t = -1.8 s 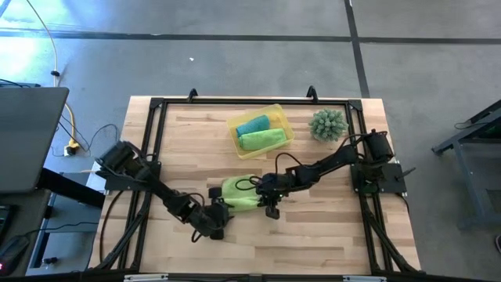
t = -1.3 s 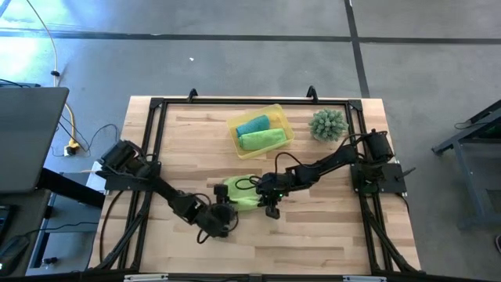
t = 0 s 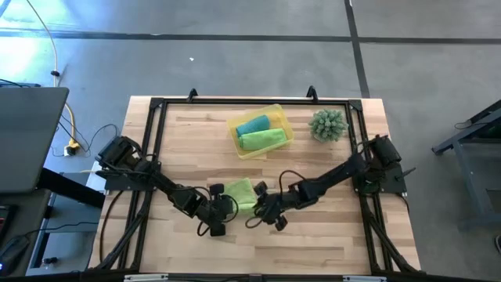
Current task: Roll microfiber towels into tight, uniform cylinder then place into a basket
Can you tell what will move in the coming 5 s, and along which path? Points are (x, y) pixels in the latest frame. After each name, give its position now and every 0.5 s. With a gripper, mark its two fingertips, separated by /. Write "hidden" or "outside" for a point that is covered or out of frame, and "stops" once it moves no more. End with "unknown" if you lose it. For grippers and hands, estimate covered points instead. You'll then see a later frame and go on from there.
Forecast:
light green microfiber towel: (240, 197) (240, 197) (240, 196) (240, 196) (239, 196) (238, 196) (238, 197) (240, 201) (245, 208) stops
robot's left gripper: (230, 210)/(230, 211) (231, 211)/(231, 212) (231, 211)/(231, 212) (231, 211)/(231, 212) (231, 212)/(231, 213) (231, 212)/(231, 213) (232, 213)/(232, 216) (231, 216)/(232, 220) (238, 217)/(239, 223) (235, 220)/(236, 228) (235, 222)/(236, 228)
robot's right gripper: (256, 214)/(253, 208) (254, 210)/(251, 204) (257, 197)/(255, 191) (262, 217)/(259, 210) (255, 211)/(252, 202) (252, 205)/(249, 196) (253, 201)/(253, 199) (255, 207)/(255, 207) (261, 213)/(261, 213) (260, 212)/(260, 212) (262, 212)/(261, 208)

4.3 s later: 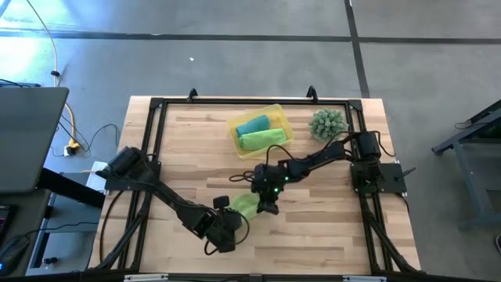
robot's left gripper: (237, 219)/(238, 227) (234, 221)/(236, 228) (235, 221)/(236, 227) (235, 220)/(236, 226) (235, 220)/(236, 225) (228, 213)/(230, 219) (226, 210)/(228, 216) (234, 205)/(236, 212) (236, 207)/(237, 216) (235, 209)/(236, 218) (239, 217)/(239, 219)
robot's right gripper: (261, 213)/(261, 213) (261, 213)/(260, 212) (268, 207)/(264, 200) (262, 220)/(257, 214) (260, 213)/(256, 206) (260, 208)/(259, 206) (262, 210)/(262, 210) (262, 209)/(262, 209) (262, 209)/(262, 208) (262, 209)/(262, 208) (271, 209)/(269, 204)

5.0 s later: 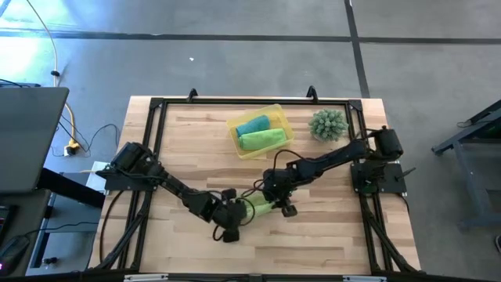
robot's right gripper: (271, 209)/(269, 204) (274, 208)/(272, 203) (272, 213)/(270, 208) (271, 206)/(269, 201) (269, 206)/(269, 204) (270, 212)/(269, 211) (270, 213)/(270, 213) (272, 208)/(268, 202) (263, 215)/(259, 208) (255, 222)/(252, 215) (254, 217)/(251, 210)

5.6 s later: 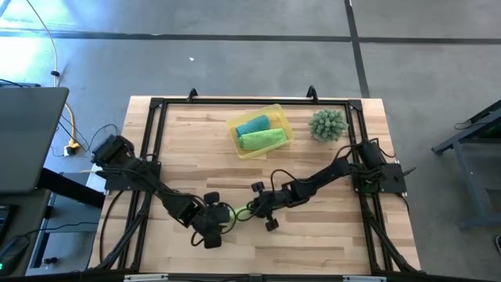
light green microfiber towel: (247, 212) (253, 191) (255, 171) (254, 170) (254, 169) (254, 168) (253, 171) (258, 142) (258, 118) (258, 128) (259, 139)
yellow plastic basket: (260, 131) (260, 131) (260, 131) (260, 131) (260, 131) (260, 131) (260, 131) (260, 131) (260, 131) (262, 137) (264, 144)
blue rolled towel: (253, 126) (253, 126) (253, 126) (253, 126) (253, 126) (253, 126) (253, 126) (253, 126) (253, 126) (255, 131) (257, 137)
green rolled towel: (262, 139) (262, 139) (262, 139) (262, 139) (262, 139) (262, 139) (262, 139) (262, 139) (262, 139) (263, 146) (264, 152)
robot's left gripper: (227, 220)/(227, 227) (225, 224)/(225, 232) (239, 185)/(241, 192) (247, 171)/(249, 175) (232, 179)/(233, 182) (245, 177)/(246, 179) (231, 176)/(232, 178) (231, 183)/(232, 185) stops
robot's right gripper: (253, 211)/(252, 209) (255, 193)/(255, 193) (256, 174)/(256, 174) (256, 171)/(256, 171) (256, 171)/(256, 171) (256, 170)/(256, 170) (255, 172)/(255, 172) (262, 149)/(262, 149) (261, 118)/(261, 118) (259, 126)/(259, 126) (262, 138)/(262, 138)

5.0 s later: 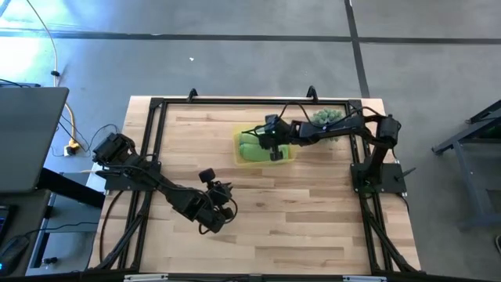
robot's left gripper: (231, 183)/(232, 186) (231, 183)/(232, 185) (231, 183)/(232, 185) (233, 182)/(234, 185) (206, 170)/(207, 173) (198, 157)/(199, 159) (207, 166)/(208, 167) (209, 164)/(209, 166) (208, 159)/(209, 161) (207, 158)/(208, 160) (201, 150)/(201, 151)
robot's right gripper: (262, 138)/(262, 138) (261, 141)/(261, 141) (263, 149)/(263, 141) (275, 148)/(276, 136) (293, 172)/(292, 163) (302, 179)/(301, 171) (304, 179)/(303, 169) (304, 179)/(303, 169) (304, 179)/(303, 170) (306, 181)/(305, 172) (314, 166)/(313, 157)

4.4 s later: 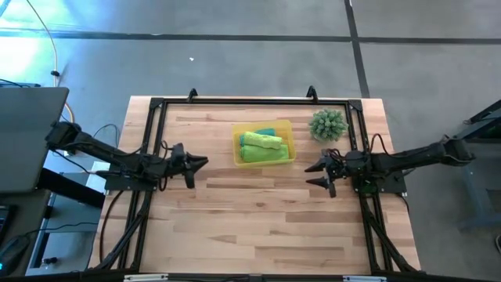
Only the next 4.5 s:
robot's left gripper: (208, 159)/(209, 161) (202, 151)/(203, 153) (194, 139)/(194, 140) (174, 113)/(175, 114) (167, 106)/(168, 106) stops
robot's right gripper: (305, 181)/(304, 172) (312, 172)/(311, 163) (315, 149)/(316, 141) (319, 135)/(322, 128) (328, 120)/(334, 116) (333, 116)/(340, 112) stops

